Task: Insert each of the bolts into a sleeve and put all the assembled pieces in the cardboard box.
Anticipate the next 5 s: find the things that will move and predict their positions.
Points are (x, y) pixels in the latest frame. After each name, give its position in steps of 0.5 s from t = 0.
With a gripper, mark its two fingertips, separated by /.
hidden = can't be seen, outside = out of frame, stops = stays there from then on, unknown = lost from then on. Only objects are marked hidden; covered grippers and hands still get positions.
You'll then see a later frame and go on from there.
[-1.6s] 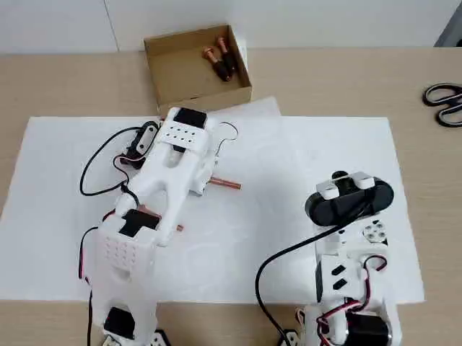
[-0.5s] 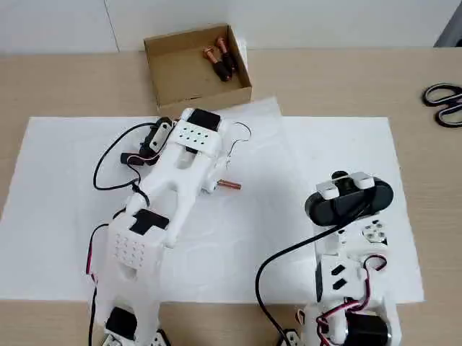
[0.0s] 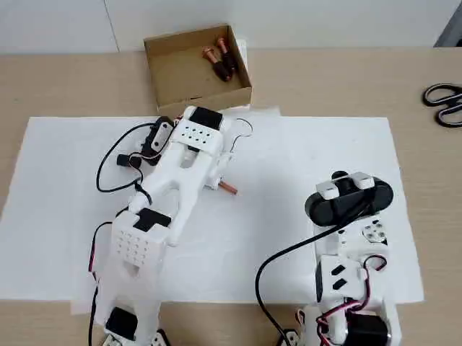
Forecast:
copper bolt: (216, 182) (216, 182) (216, 182) (215, 183) (215, 184) (214, 185) (214, 186) (212, 191) (219, 175) (219, 149) (205, 141)
black sleeve: (341, 181) (341, 181) (341, 181) (341, 181) (341, 181) (341, 181) (341, 181) (341, 181) (341, 181) (325, 182) (296, 184)
left gripper: (206, 186)/(214, 175) (205, 172)/(215, 161) (203, 166)/(214, 154) (198, 173)/(212, 156) (194, 180)/(210, 157) (195, 189)/(209, 169) (196, 192)/(206, 177) (197, 192)/(204, 182) (203, 172)/(210, 165) (203, 141)/(213, 134) (189, 126)/(204, 120)
right gripper: (334, 185)/(349, 182) (334, 185)/(349, 182) (334, 185)/(349, 182) (334, 185)/(349, 182) (334, 185)/(349, 182) (334, 185)/(349, 182) (334, 185)/(349, 182) (334, 185)/(349, 182) (334, 185)/(349, 182) (317, 186)/(334, 181) (287, 188)/(304, 180)

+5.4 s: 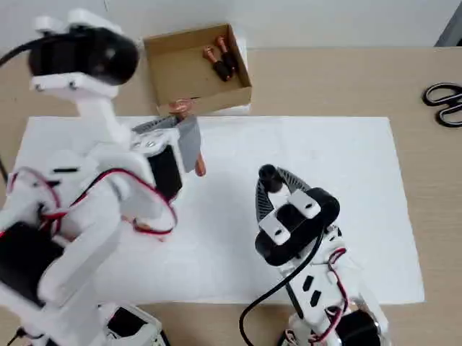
copper bolt: (190, 138) (203, 109) (202, 94) (221, 128) (239, 152) (222, 135) (234, 148) (236, 156) (240, 170) (258, 165) (280, 156)
black sleeve: (270, 178) (240, 169) (240, 168) (240, 170) (240, 171) (240, 171) (241, 171) (242, 171) (242, 174) (260, 169) (282, 161)
left gripper: (174, 117)/(193, 115) (186, 91)/(206, 89) (188, 79)/(209, 75) (204, 115)/(226, 115) (221, 141)/(245, 143) (205, 124)/(228, 126) (218, 136)/(240, 141) (220, 145)/(242, 149) (222, 167)/(256, 180) (192, 158)/(220, 169) (153, 142)/(171, 146)
right gripper: (260, 180)/(278, 169) (229, 171)/(247, 159) (229, 169)/(247, 156) (229, 171)/(247, 158) (230, 172)/(248, 160) (230, 172)/(248, 160) (230, 172)/(248, 160) (231, 172)/(249, 160) (231, 172)/(248, 160) (247, 165)/(266, 153) (267, 156)/(288, 143)

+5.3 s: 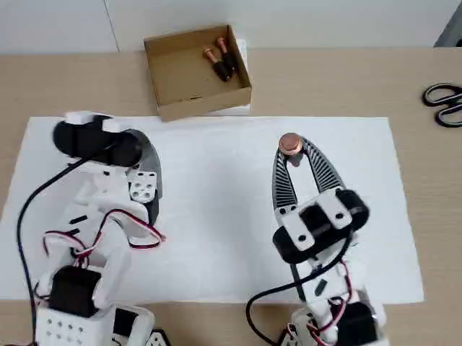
copper bolt: (293, 150) (265, 118) (237, 87) (215, 61) hidden hidden (210, 68) hidden hidden (210, 71) (210, 71)
black sleeve: (295, 156) hidden hidden hidden hidden hidden hidden hidden hidden (214, 76) (214, 76)
left gripper: (130, 132)/(142, 133) (131, 147)/(140, 148) (132, 162)/(139, 163) (133, 174)/(138, 175) (133, 174)/(138, 175) (133, 174)/(138, 175) (133, 174)/(138, 175) (118, 169)/(124, 171) (44, 202)/(47, 203) outside outside
right gripper: (279, 150)/(301, 138) (255, 121)/(274, 111) (231, 92)/(247, 84) (212, 69)/(225, 63) (210, 73)/(223, 66) (209, 74)/(222, 65) (197, 66)/(208, 45) (180, 55)/(189, 40) (178, 84)/(191, 71) (152, 137)/(165, 120) (126, 171)/(135, 149)

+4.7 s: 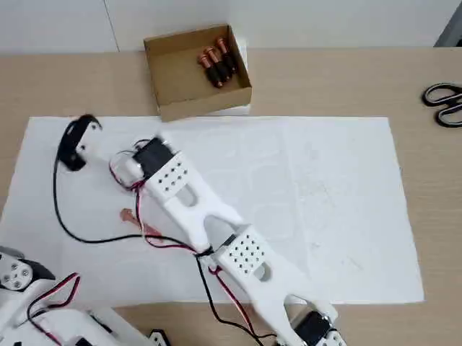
left gripper: outside outside outside outside outside outside outside outside (74, 175)/(80, 176) (74, 170)/(79, 170) (94, 174)/(99, 174)
right gripper: (128, 172)/(137, 151) (126, 171)/(134, 148) (126, 170)/(133, 151) (128, 168)/(133, 155) (134, 161)/(140, 148) (154, 140)/(161, 127) (198, 111)/(209, 99) (256, 79)/(272, 67) (315, 47)/(336, 35) (326, 105)/(346, 94) (310, 118)/(330, 109)

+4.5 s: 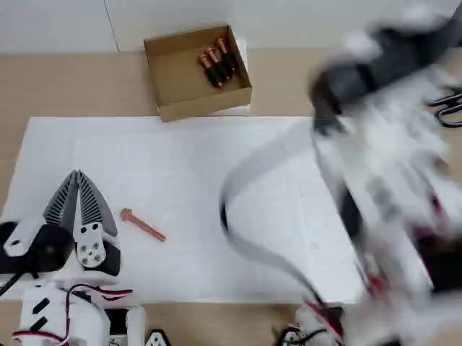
black sleeve: hidden hidden hidden (289, 141) (302, 154) (308, 160) stops
left gripper: (74, 170)/(79, 170) (94, 174)/(99, 174) (113, 179)/(119, 179) (133, 183)/(139, 183) (137, 177)/(154, 171) (123, 202)/(146, 183) (121, 218)/(147, 197) (122, 223)/(153, 200) (123, 227)/(159, 203) (123, 238)/(158, 215) (121, 234)/(149, 212)
right gripper: (326, 105)/(346, 94) (310, 118)/(330, 109) (295, 132)/(314, 123) (279, 146)/(298, 138) (293, 157)/(311, 151) (300, 163)/(318, 157) stops

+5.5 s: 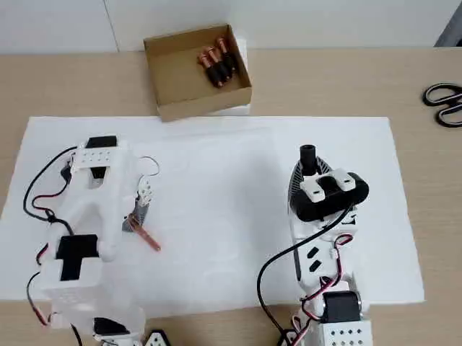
copper bolt: (143, 232) (162, 188) (194, 176) (192, 187) (179, 172) (192, 136) (213, 127) (222, 128) (220, 124) (219, 121) (225, 123)
black sleeve: (308, 160) (308, 160) (308, 160) (290, 158) (250, 156) (230, 170) (228, 171) (237, 164) (245, 157) (250, 153) (244, 156)
white paper sheet: (179, 224) (180, 215) stops
left gripper: (127, 230)/(139, 224) (147, 179)/(159, 174) (180, 159)/(194, 155) (176, 171)/(194, 167) (158, 164)/(183, 159) (170, 129)/(197, 123) (191, 118)/(219, 114) (201, 118)/(229, 116) (199, 113)/(228, 111) (199, 109)/(228, 108) (204, 107)/(232, 106)
right gripper: (300, 163)/(318, 157) (300, 163)/(318, 157) (300, 163)/(318, 157) (281, 161)/(300, 154) (241, 162)/(260, 151) (223, 176)/(240, 165) (220, 177)/(237, 164) (228, 170)/(246, 156) (236, 164)/(254, 151) (240, 160)/(260, 148) (235, 162)/(254, 150)

